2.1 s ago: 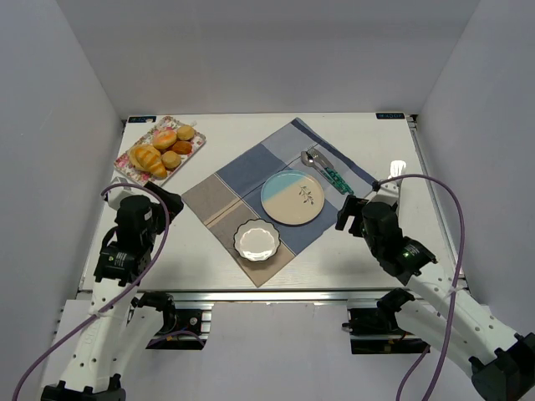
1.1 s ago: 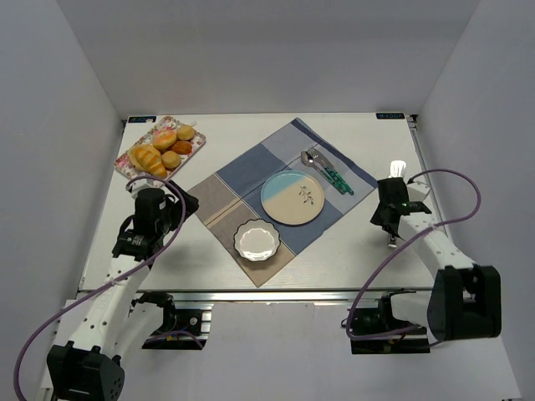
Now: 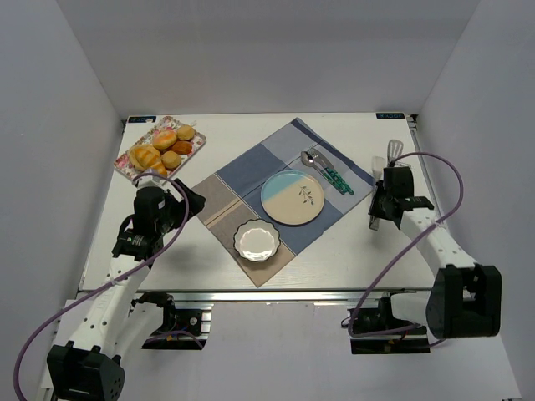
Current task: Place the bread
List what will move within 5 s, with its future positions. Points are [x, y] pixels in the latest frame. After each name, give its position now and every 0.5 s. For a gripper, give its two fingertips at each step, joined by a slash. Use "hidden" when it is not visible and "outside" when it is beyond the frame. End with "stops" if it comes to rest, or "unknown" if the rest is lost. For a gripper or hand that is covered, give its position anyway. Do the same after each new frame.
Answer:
metal tongs: [381, 185] [371, 182] [393, 206] [383, 207] [375, 206] [374, 204] [372, 199] [371, 189] [289, 178] [249, 178] [205, 187]
robot's left gripper: [183, 212]/[204, 197] [194, 206]/[215, 196] [191, 208]/[213, 197] [189, 210]/[210, 198] [188, 210]/[210, 198] [187, 211]/[209, 198] [184, 212]/[207, 199] [179, 216]/[201, 201] [161, 224]/[182, 203] [154, 229]/[175, 207] [148, 232]/[170, 210]
robot's right gripper: [373, 210]/[380, 212] [363, 208]/[370, 208] [397, 234]/[404, 235] [370, 226]/[383, 227] [363, 219]/[387, 224] [358, 220]/[383, 225] [368, 213]/[378, 215] [370, 202]/[376, 203] [295, 189]/[299, 187] [246, 187]/[253, 183] [206, 194]/[214, 188]

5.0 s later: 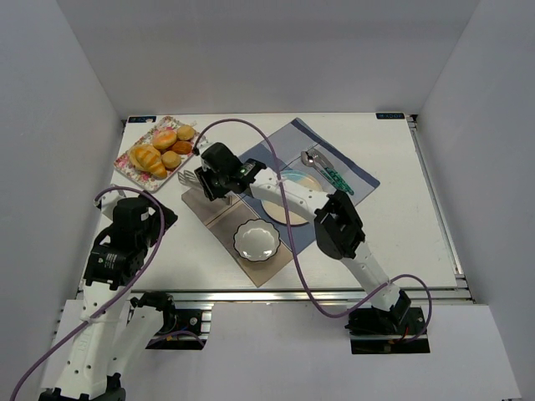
metal tongs: [206, 187] [181, 171] [180, 182] [177, 184] [177, 183] [178, 183] [237, 195] [299, 208] [313, 214] [315, 220] [334, 215]
striped croissant bread: [150, 162] [150, 162] [150, 162] [150, 162] [150, 160] [149, 160] [215, 167] [284, 175] [300, 180] [297, 188] [296, 192]
robot's left gripper: [148, 232]/[170, 210] [147, 232]/[170, 210] [147, 233]/[169, 210] [148, 234]/[170, 212] [147, 234]/[170, 212] [148, 234]/[170, 212] [152, 232]/[174, 210] [163, 230]/[185, 210] [168, 227]/[189, 208] stops
robot's right gripper: [207, 194]/[215, 189] [184, 182]/[195, 175] [184, 194]/[196, 186] [181, 197]/[192, 188] [186, 195]/[192, 190] [185, 195]/[192, 190] [206, 173]/[213, 168] [310, 215]/[318, 213] [314, 223]/[322, 221] [314, 227]/[326, 225] [312, 230]/[331, 227]

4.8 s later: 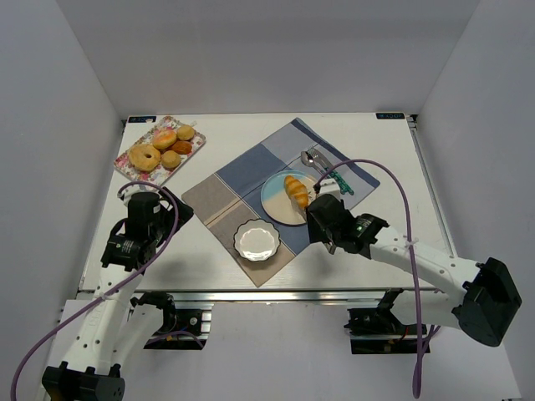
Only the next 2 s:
metal tongs: [316, 222] [363, 204] [405, 190] [400, 211] [400, 212]
robot's right gripper: [312, 231]/[330, 227] [317, 218]/[336, 215] [393, 198]/[410, 206] [382, 219]/[405, 232] [389, 192]/[414, 208]

